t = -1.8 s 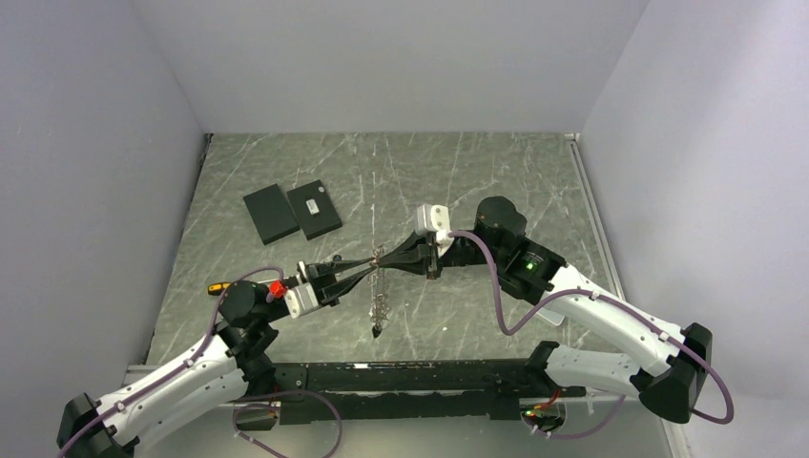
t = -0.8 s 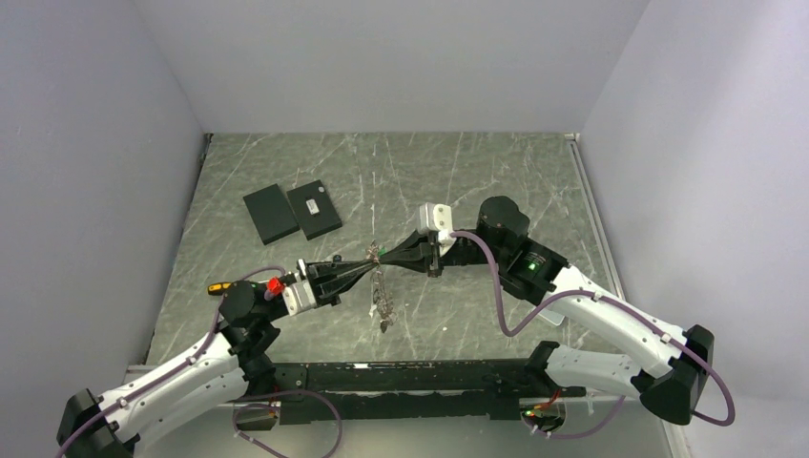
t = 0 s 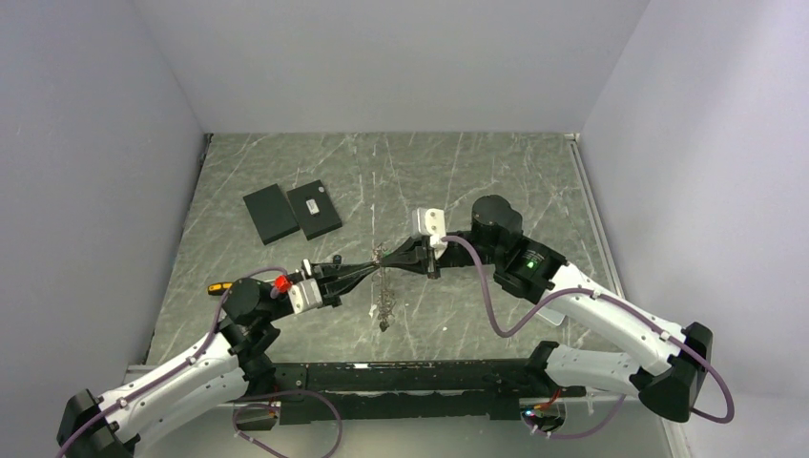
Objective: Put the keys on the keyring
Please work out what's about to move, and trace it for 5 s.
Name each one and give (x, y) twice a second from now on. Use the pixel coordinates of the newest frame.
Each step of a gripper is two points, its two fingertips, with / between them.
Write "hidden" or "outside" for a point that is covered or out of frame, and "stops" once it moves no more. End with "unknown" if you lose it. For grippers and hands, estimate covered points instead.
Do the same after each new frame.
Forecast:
large metal keyring with small rings: (383, 287) (383, 288) (364, 306) (337, 342) (338, 350) (339, 353) (339, 353) (340, 354) (343, 352) (355, 346) (383, 338)
green-headed key: (383, 261) (377, 259) (359, 276) (339, 314) (342, 325) (344, 330) (343, 329) (341, 329) (346, 328) (359, 321) (388, 313)
black-headed key: (336, 264) (336, 264) (336, 264) (336, 264) (336, 264) (336, 264) (336, 264) (336, 264) (358, 255) (383, 256) (399, 287)
robot's left gripper: (379, 264)/(379, 264) (378, 267)/(378, 267) (358, 284)/(358, 284) (333, 322)/(333, 322) (333, 337)/(333, 337) (333, 339)/(333, 339) (333, 339)/(333, 339) (333, 340)/(333, 340) (332, 340)/(332, 340) (348, 329)/(348, 329) (378, 320)/(378, 320)
robot's right gripper: (379, 263)/(379, 263) (378, 278)/(377, 250) (365, 206)/(382, 174) (344, 237)/(357, 231) (331, 264)/(342, 260) (337, 272)/(345, 270) (339, 271)/(342, 271) (342, 270)/(342, 270) (354, 245)/(354, 245) (383, 252)/(383, 252) (404, 284)/(404, 284)

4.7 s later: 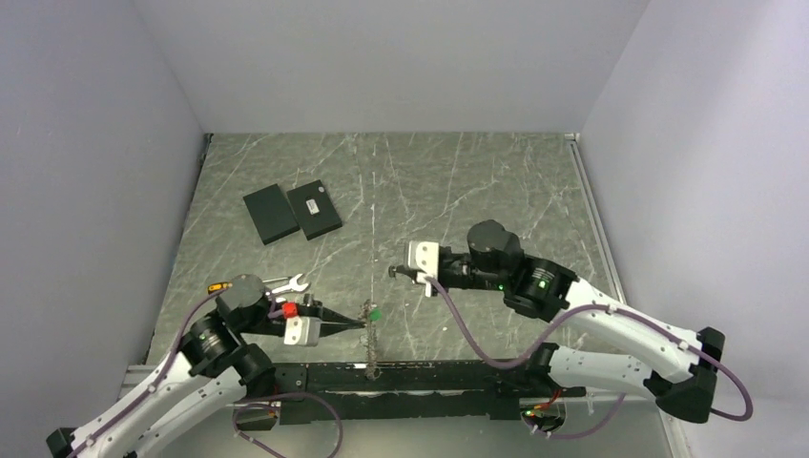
large metal keyring with small rings: (370, 339) (390, 331) (395, 323) (395, 327) stops
green-headed key: (373, 315) (397, 307) (408, 300) stops
black-headed key: (394, 272) (403, 297) (409, 308) stops
robot's left gripper: (364, 325)/(364, 325) (388, 312)/(388, 312) stops
robot's right gripper: (396, 269)/(396, 269) (410, 294)/(410, 294) (414, 303)/(414, 303) stops

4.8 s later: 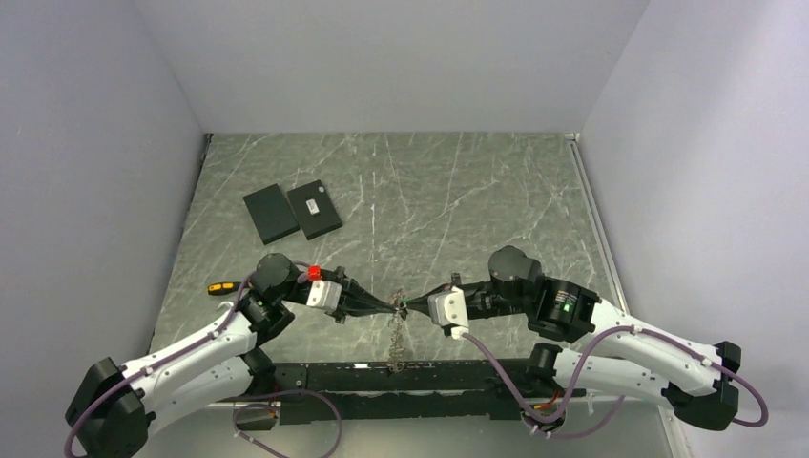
robot's right gripper: (407, 305)/(407, 305) (408, 305)/(408, 305) (410, 306)/(410, 306) (408, 309)/(408, 309) (406, 309)/(406, 309) (408, 308)/(408, 308) (408, 308)/(408, 308) (401, 309)/(401, 309) (391, 309)/(391, 309) (390, 313)/(387, 300) (386, 299)/(383, 268)

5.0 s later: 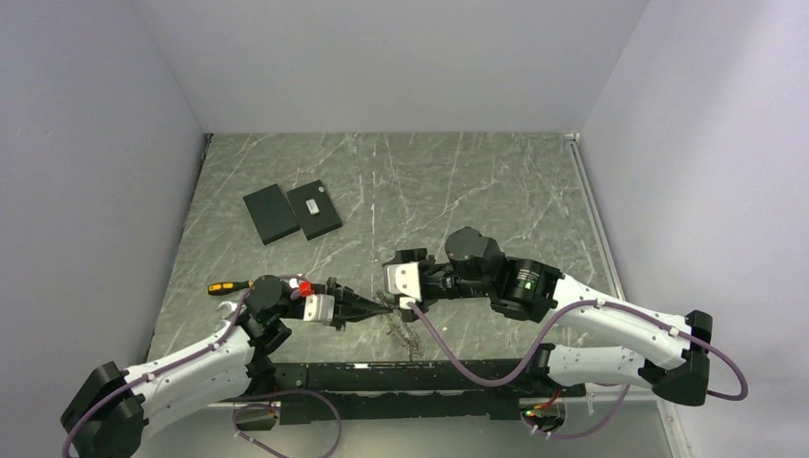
robot's left gripper: (393, 311)/(393, 311) (392, 310)/(392, 310) (390, 312)/(390, 312) (390, 311)/(390, 311) (390, 311)/(390, 311) (390, 312)/(390, 312) (390, 312)/(390, 312) (390, 311)/(390, 311) (389, 311)/(389, 311) (389, 308)/(388, 314) (384, 285)/(385, 310)
robot's right gripper: (386, 297)/(384, 265) (394, 298)/(390, 258) (401, 283)/(400, 251) (402, 304)/(399, 288) (401, 315)/(396, 300) (396, 319)/(393, 308) (393, 319)/(389, 307) (392, 313)/(390, 305) (390, 309)/(390, 309) (392, 310)/(392, 310) (402, 312)/(402, 311)

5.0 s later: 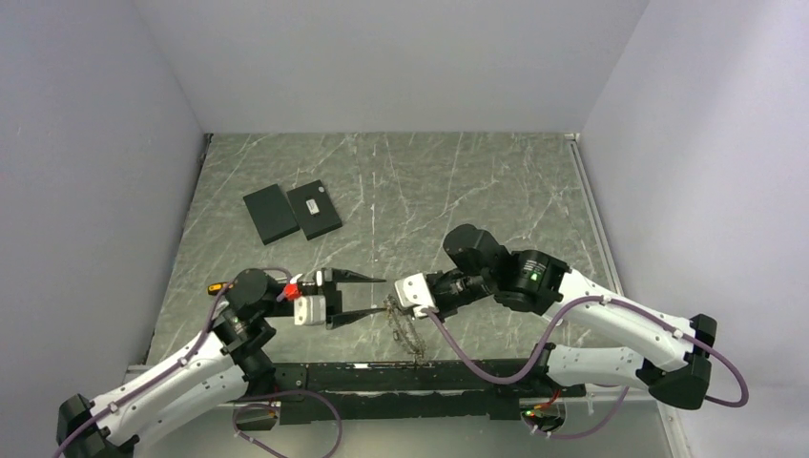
large metal keyring with small rings: (404, 330) (412, 329) (418, 331) (420, 333) (420, 329) (421, 326) (420, 319) (410, 292) (403, 304) stops
green-headed key: hidden hidden hidden hidden hidden hidden hidden (413, 267) (413, 283) hidden hidden
black-headed key: (393, 304) (407, 306) (412, 310) (413, 310) (414, 307) (414, 304) (413, 298) (404, 280) stops
robot's left gripper: (386, 282)/(386, 307) (405, 281)/(398, 307) (413, 296)/(403, 315) (421, 300)/(411, 315) (414, 312)/(414, 312) (410, 311)/(410, 311) (408, 300)/(408, 300) (405, 296)/(405, 296) (394, 283)/(393, 297) (392, 269)/(393, 285) (401, 275)/(401, 283)
robot's right gripper: (403, 312)/(403, 312) (414, 314)/(414, 314) (417, 317)/(417, 317) (416, 317)/(416, 317) (417, 317)/(417, 317) (417, 313)/(417, 313) (414, 295)/(414, 295) (409, 274)/(409, 274) stops

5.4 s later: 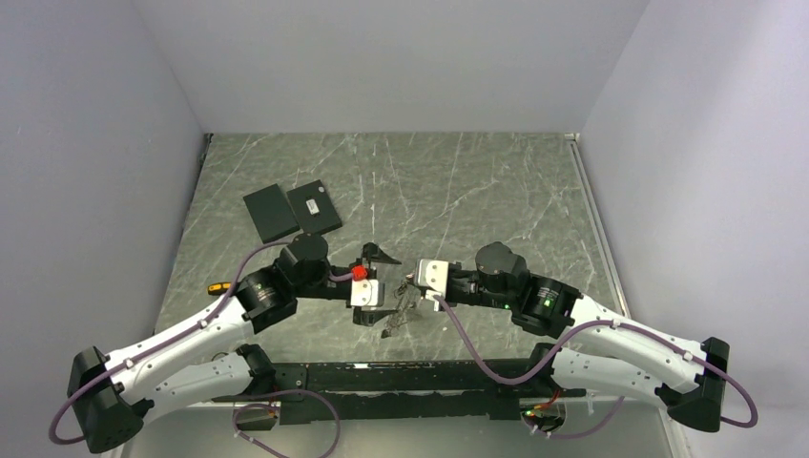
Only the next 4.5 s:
large metal keyring with small rings: (402, 305) (404, 302) (408, 302) (411, 304) (410, 298) (412, 299) (415, 289) (410, 293) (405, 289) (406, 284)
green-headed key: hidden hidden (413, 275) (413, 276) (415, 275) (416, 273) (414, 264) (417, 265) (420, 264) (414, 257)
black-headed key: (406, 286) (403, 287) (406, 283) (408, 281) (408, 277) (409, 275) (409, 272) (411, 274) (411, 270) (404, 265)
robot's left gripper: (400, 265)/(398, 309) (402, 272)/(398, 310) (399, 263)/(400, 284) (402, 266)/(404, 287) (407, 273)/(408, 285) (409, 278)/(409, 278) (406, 277)/(408, 286) (404, 268)/(407, 287) (405, 275)/(405, 275) (402, 273)/(402, 273)
robot's right gripper: (408, 280)/(408, 280) (409, 280)/(409, 280) (410, 280)/(410, 280) (410, 279)/(410, 279) (412, 275)/(412, 275) (413, 275)/(413, 275) (413, 267)/(413, 267) (412, 268)/(412, 268) (408, 269)/(408, 269) (408, 261)/(408, 261)

